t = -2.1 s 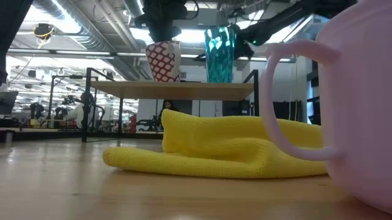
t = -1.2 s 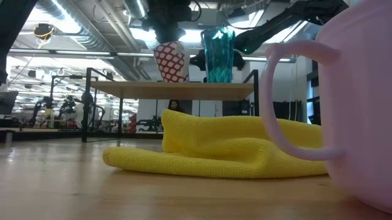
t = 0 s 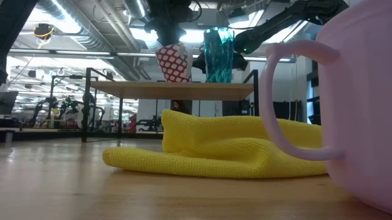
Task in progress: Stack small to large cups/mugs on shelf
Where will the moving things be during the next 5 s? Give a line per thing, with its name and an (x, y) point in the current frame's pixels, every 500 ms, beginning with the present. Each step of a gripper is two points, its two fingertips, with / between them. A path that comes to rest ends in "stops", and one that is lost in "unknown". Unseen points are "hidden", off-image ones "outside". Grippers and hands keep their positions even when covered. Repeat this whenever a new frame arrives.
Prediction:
red and white patterned mug: (175, 64) (172, 64) (169, 62) (166, 61) (166, 60) (166, 62) (167, 63) stops
robot's left gripper: (177, 60)/(176, 59) (176, 58)/(175, 58) (174, 58)/(173, 58) (169, 54)/(168, 54) (170, 54)/(169, 54) (170, 54)/(169, 54) (170, 56)/(169, 55) (172, 55)/(171, 55) (176, 55)/(175, 54) stops
robot's right gripper: (190, 63)/(190, 63) (190, 62)/(190, 63) (190, 63)/(190, 63) (190, 63)/(190, 64) (190, 63)/(190, 64) (190, 63)/(190, 64) (186, 59)/(186, 59) (182, 65)/(182, 65) stops

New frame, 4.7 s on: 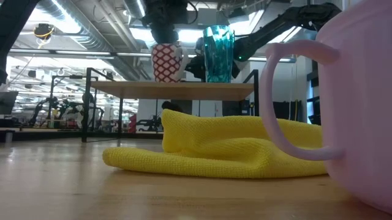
teal translucent tumbler: (219, 54) (219, 54) (219, 54) (219, 54) (219, 54) (219, 54) (219, 54) (219, 54) (219, 54) (217, 55) (213, 66)
robot's left gripper: (172, 58)/(171, 57) (174, 57)/(173, 57) (173, 59)/(171, 58) (171, 56)/(169, 56) (162, 49)/(161, 49) (150, 50)/(151, 49) (145, 38)/(147, 37) (136, 46)/(139, 45) (143, 62)/(145, 59) (147, 65)/(148, 62) (152, 59)/(153, 56)
robot's right gripper: (182, 66)/(182, 66) (182, 66)/(182, 66) (183, 66)/(183, 66) (183, 66)/(183, 66) (183, 68)/(183, 68) (190, 66)/(190, 66) (206, 5)/(206, 6) (213, 19)/(213, 19) (209, 28)/(209, 28) (203, 35)/(203, 35) (198, 8)/(199, 8)

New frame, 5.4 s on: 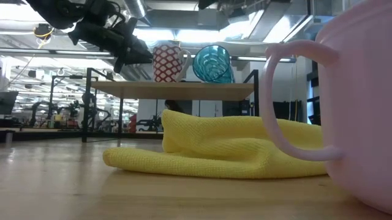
robot's left gripper: (152, 60)/(153, 57) (152, 61)/(153, 57) (152, 61)/(153, 58) (151, 63)/(152, 61) (150, 66)/(150, 64) stops
robot's right gripper: (201, 10)/(201, 10) (218, 16)/(224, 17) (211, 26)/(221, 25) (213, 19)/(223, 20) (214, 24)/(224, 24) (215, 35)/(224, 34) (212, 44)/(221, 42) (213, 48)/(222, 45) (216, 53)/(225, 49) (216, 57)/(224, 54) (217, 58)/(221, 56)

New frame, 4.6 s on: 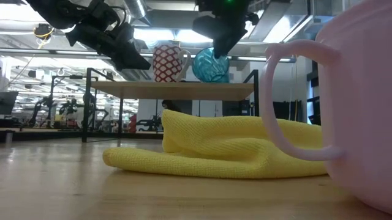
red and white patterned mug: (170, 64) (170, 64) (164, 64) (164, 64) (164, 64) (164, 64) (164, 64) (164, 64) (165, 64) (162, 64) (161, 64)
teal translucent tumbler: (212, 67) (208, 66) (202, 63) (208, 63) (216, 64) (220, 57) (214, 24) (228, 2) (235, 0) stops
robot's left gripper: (149, 67)/(150, 66) (149, 68)/(149, 66) (148, 69)/(149, 67) (148, 69)/(149, 67) (147, 71)/(147, 69) (147, 71)/(147, 69) (145, 73)/(146, 72) (142, 78)/(142, 76) (140, 79)/(141, 77) (133, 87)/(134, 85) (135, 72)/(136, 70)
robot's right gripper: (216, 59)/(223, 56) (217, 58)/(221, 56) (219, 57)/(220, 56) (224, 57)/(225, 57) (231, 58)/(232, 57) (238, 54)/(238, 53) (227, 17)/(228, 17) outside outside outside outside

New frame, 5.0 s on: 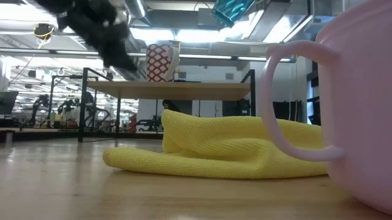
teal translucent tumbler: (236, 1) (236, 0) (235, 0) (233, 6) (227, 21) (228, 29) (233, 33) (238, 37) (242, 41) (239, 42) (231, 41)
robot's left gripper: (135, 72)/(136, 70) (147, 16)/(147, 13) outside (150, 15)/(150, 11) (134, 29)/(135, 27) (127, 33)/(127, 31) stops
robot's right gripper: outside outside outside outside outside (245, 24)/(247, 24) (246, 25)/(248, 25) outside (275, 1)/(278, 2) outside (262, 17)/(263, 17)

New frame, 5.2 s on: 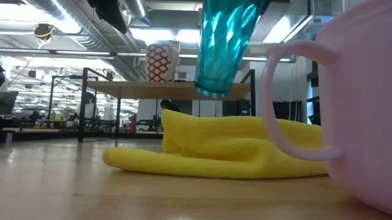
teal translucent tumbler: (228, 40) (246, 2) hidden hidden hidden hidden hidden hidden hidden hidden hidden
robot's right gripper: (256, 16)/(257, 16) outside outside outside outside outside outside outside outside outside outside

